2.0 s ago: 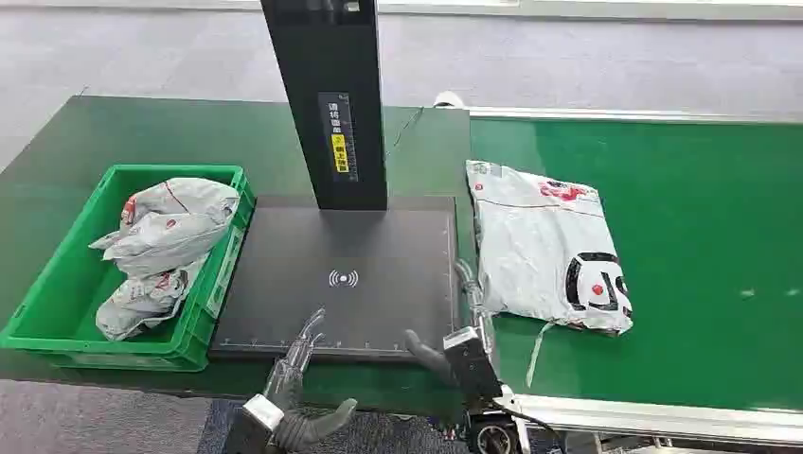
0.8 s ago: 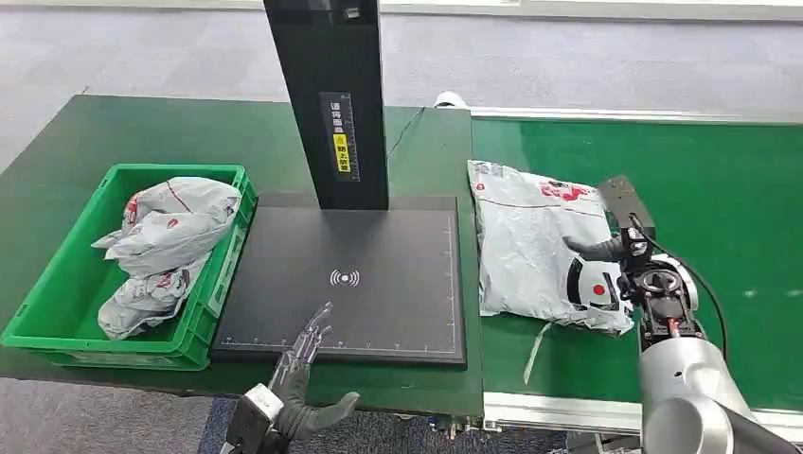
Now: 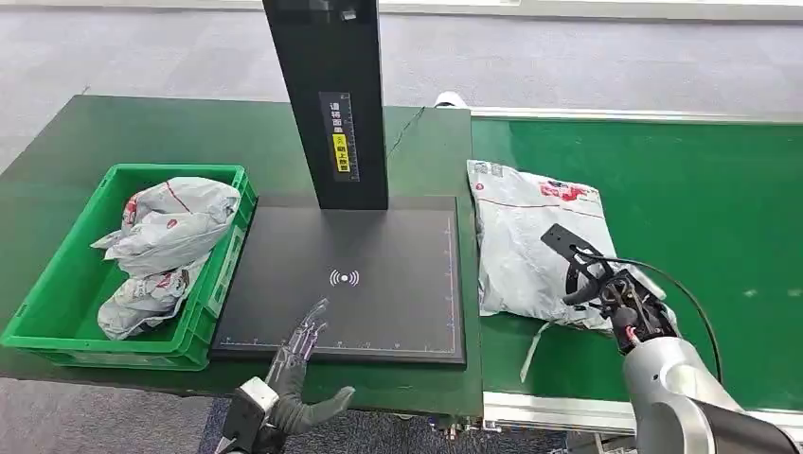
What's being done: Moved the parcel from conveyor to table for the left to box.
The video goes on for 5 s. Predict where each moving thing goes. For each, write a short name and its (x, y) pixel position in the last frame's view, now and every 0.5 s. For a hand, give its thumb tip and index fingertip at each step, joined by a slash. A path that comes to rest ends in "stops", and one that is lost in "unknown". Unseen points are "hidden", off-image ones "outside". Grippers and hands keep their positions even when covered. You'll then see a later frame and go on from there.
large white parcel with red and black print: (548, 247) (545, 247) (552, 243) (550, 222) (700, 95) (556, 117) (416, 171) (382, 184) (375, 188) stops
left robot hand: (351, 390)/(327, 300) (353, 389)/(329, 299) (354, 389)/(330, 300) (350, 395)/(326, 305) (346, 395)/(319, 306) (346, 390)/(317, 301) (329, 387)/(292, 300) (320, 386)/(283, 300) (315, 385)/(277, 300) (295, 375)/(250, 295) (225, 341)/(143, 285)
right robot hand: (566, 300)/(577, 257) (565, 316)/(571, 283) (560, 312)/(567, 291) (565, 260)/(578, 242) (666, 179)/(688, 167) (566, 183)/(590, 179) (428, 238)/(450, 225) (388, 265)/(405, 231) (372, 283)/(384, 226) (393, 284)/(412, 218) (404, 280)/(427, 197)

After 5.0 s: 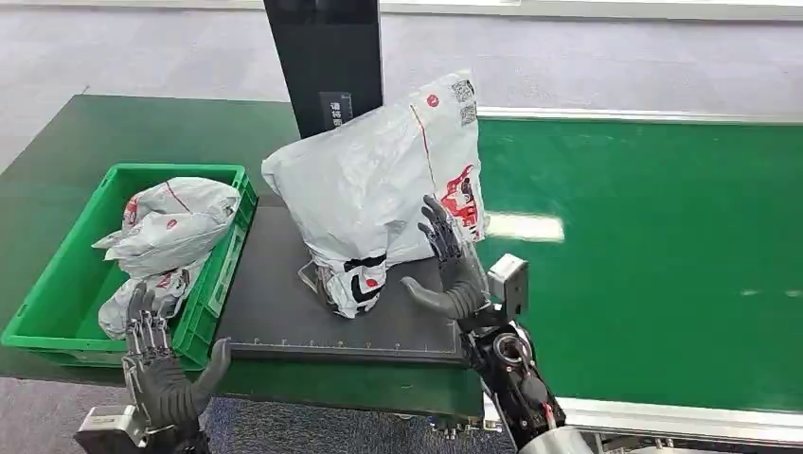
large white parcel with red and black print: (379, 192) (379, 192) (379, 192) (379, 192) (379, 192) (387, 195) (393, 200) (394, 214) (396, 229) (373, 199) (305, 146)
left robot hand: (225, 341)/(143, 285) (241, 337)/(151, 278) (307, 281)/(231, 208) (350, 247)/(296, 162) (386, 227)/(351, 145) (396, 233)/(376, 162) (402, 237)/(394, 176) (392, 235)/(385, 186) (383, 234)/(377, 197) (319, 204)/(321, 183) (194, 158)/(199, 138)
right robot hand: (404, 280)/(427, 197) (448, 310)/(521, 181) (478, 326)/(558, 199) (482, 330)/(560, 207) (479, 303)/(555, 213) (478, 299)/(551, 213) (477, 295)/(548, 214) (478, 299)/(547, 218) (479, 302)/(546, 222) (482, 305)/(550, 227) (489, 305)/(555, 229)

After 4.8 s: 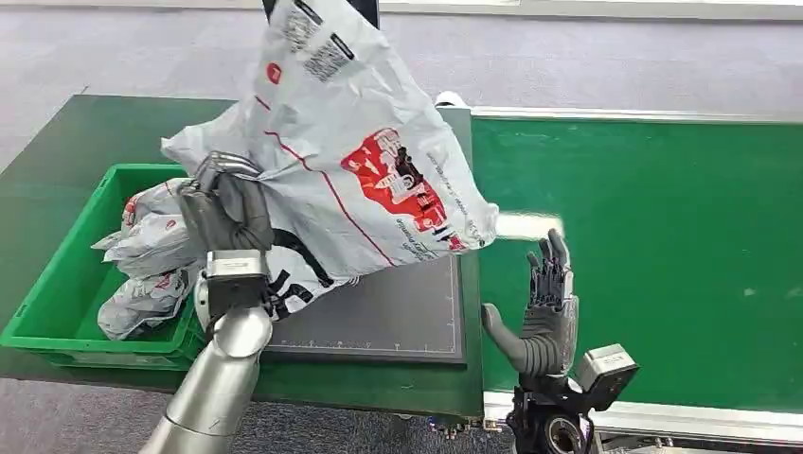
large white parcel with red and black print: (341, 163) (250, 120) (123, 52) (91, 99) (123, 181) (144, 169) (141, 118) (113, 132) (119, 141) (141, 150) (141, 156)
left robot hand: (251, 183)/(257, 167) (108, 120)/(111, 96) outside (20, 145)/(23, 130) (52, 175)/(61, 164) (92, 152)/(99, 137) (86, 77)/(78, 52) (59, 85)/(45, 63) (81, 95)/(68, 73) (115, 112)/(107, 85) (123, 134)/(112, 90)
right robot hand: (487, 306)/(553, 229) (491, 302)/(558, 229) (498, 308)/(564, 238) (507, 318)/(574, 249) (514, 323)/(582, 255) (515, 322)/(583, 254) (511, 319)/(579, 248) stops

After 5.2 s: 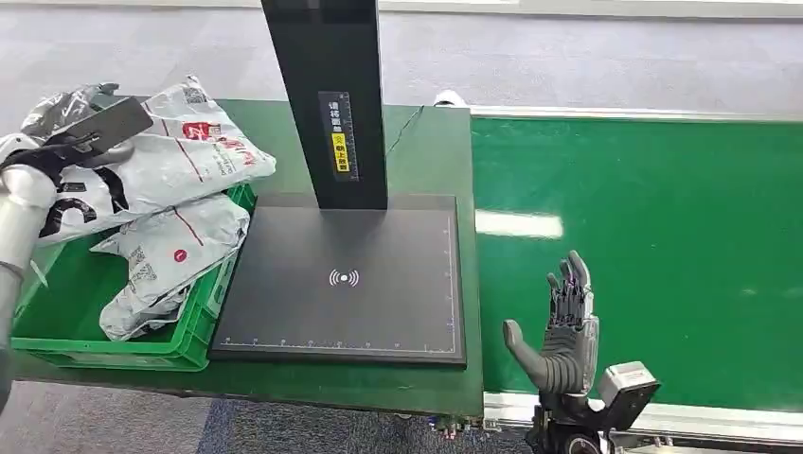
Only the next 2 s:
left robot hand: (130, 148)/(117, 87) (143, 164)/(122, 89) (93, 109)/(24, 25) (109, 233)/(48, 143) (125, 356)/(73, 261)

